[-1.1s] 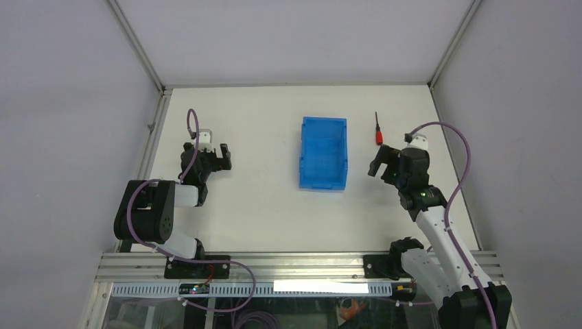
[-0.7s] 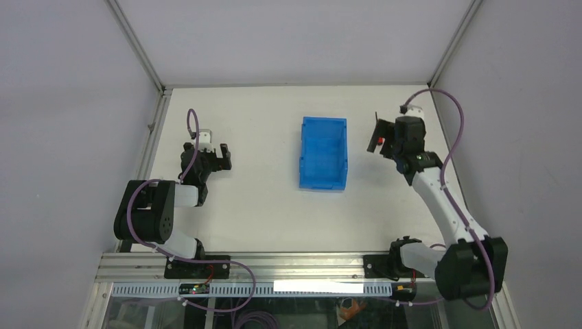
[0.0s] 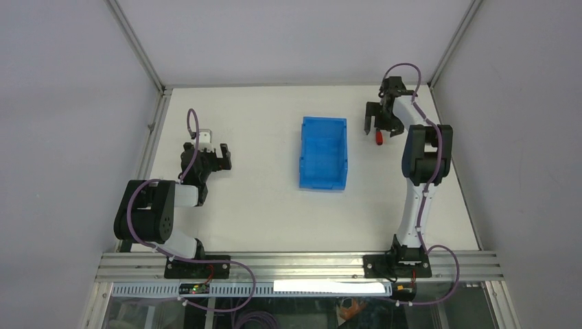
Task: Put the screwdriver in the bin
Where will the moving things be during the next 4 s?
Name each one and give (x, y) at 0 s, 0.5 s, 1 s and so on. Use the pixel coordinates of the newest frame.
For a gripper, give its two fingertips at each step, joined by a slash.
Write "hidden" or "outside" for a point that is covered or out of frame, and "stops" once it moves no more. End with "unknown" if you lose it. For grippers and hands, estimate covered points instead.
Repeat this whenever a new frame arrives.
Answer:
red-handled screwdriver: (377, 129) (379, 122) (385, 102) (338, 101) (324, 141) (319, 160) (322, 161) stops
robot's right gripper: (368, 133)/(390, 135) (378, 137)/(380, 137) (391, 113)/(394, 113) (337, 113)/(341, 112) (320, 153)/(324, 152) (316, 171)/(322, 170) (311, 154)/(328, 152) (354, 110)/(384, 112) unknown

